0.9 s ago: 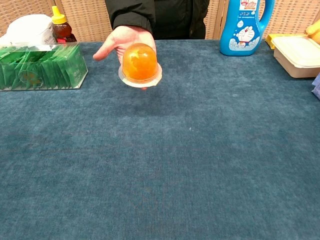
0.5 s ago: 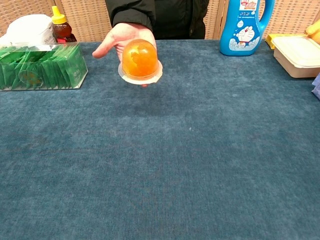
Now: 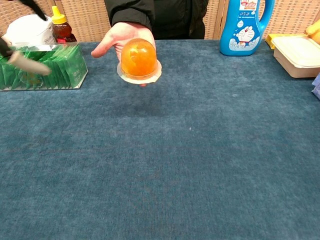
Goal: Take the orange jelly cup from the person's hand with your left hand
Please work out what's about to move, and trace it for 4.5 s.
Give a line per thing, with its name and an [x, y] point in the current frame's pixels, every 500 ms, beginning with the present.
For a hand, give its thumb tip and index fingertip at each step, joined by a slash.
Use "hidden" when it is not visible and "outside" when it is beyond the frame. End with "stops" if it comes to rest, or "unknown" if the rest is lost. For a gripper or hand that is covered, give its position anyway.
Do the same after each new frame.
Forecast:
orange jelly cup: [139, 61] [137, 59] [138, 55] [138, 53] [143, 47] [138, 31] [94, 80] [83, 111] [99, 126] [99, 126]
five-fingered robot hand (left): [49, 71]/[46, 20] [109, 73]/[123, 19] [144, 73]/[164, 26] [143, 67]/[151, 41] [153, 58]/[155, 31] [147, 42]/[153, 11] [100, 91]/[109, 63] [86, 120]/[96, 96] [70, 118]/[97, 59] outside
human hand (right): [93, 55]/[133, 82] [90, 54]/[131, 79] [88, 53]/[132, 76] [86, 53]/[135, 74] [90, 50]/[144, 70] [97, 56]/[148, 73] [99, 57]/[148, 73] [98, 54]/[145, 71] [96, 48]/[142, 64] [93, 41]/[138, 57]

